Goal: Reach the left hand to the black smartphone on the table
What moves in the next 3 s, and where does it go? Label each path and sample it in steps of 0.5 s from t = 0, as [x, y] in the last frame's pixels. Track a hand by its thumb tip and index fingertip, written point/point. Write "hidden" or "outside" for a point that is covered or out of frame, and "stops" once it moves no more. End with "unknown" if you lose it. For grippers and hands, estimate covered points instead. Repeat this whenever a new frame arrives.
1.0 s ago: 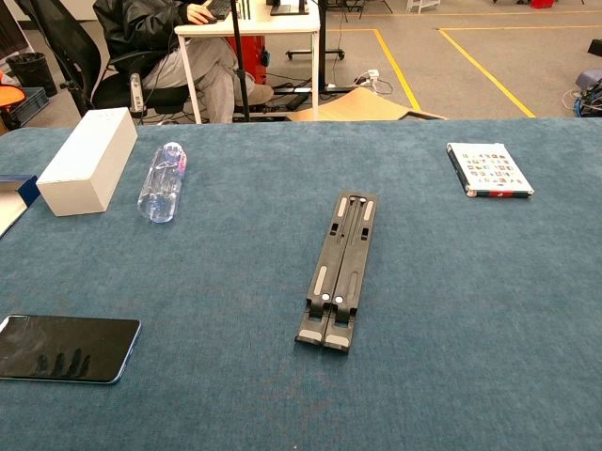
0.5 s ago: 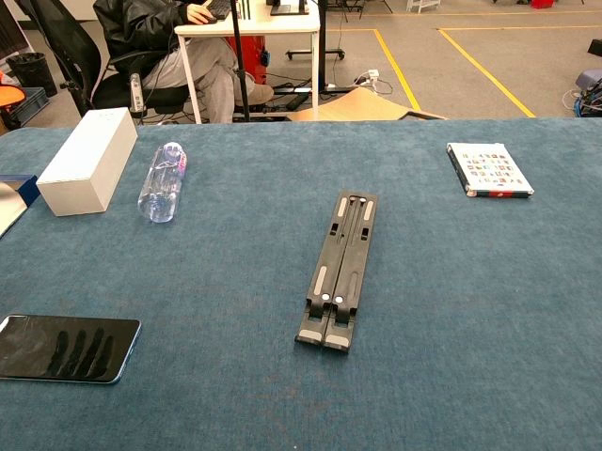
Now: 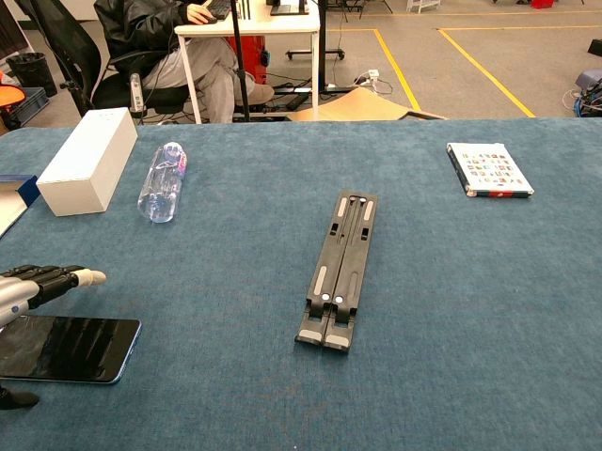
smartphone with black screen and teal back: [59, 349] [66, 335] [66, 335] [68, 333] [58, 335] [71, 299] [88, 299]
left robot hand: [38, 399]/[104, 277] [40, 370]/[99, 267] [48, 372]/[103, 276] [49, 361]/[104, 290] [24, 338]/[81, 322] [62, 270]/[107, 268] [94, 214]/[129, 129]

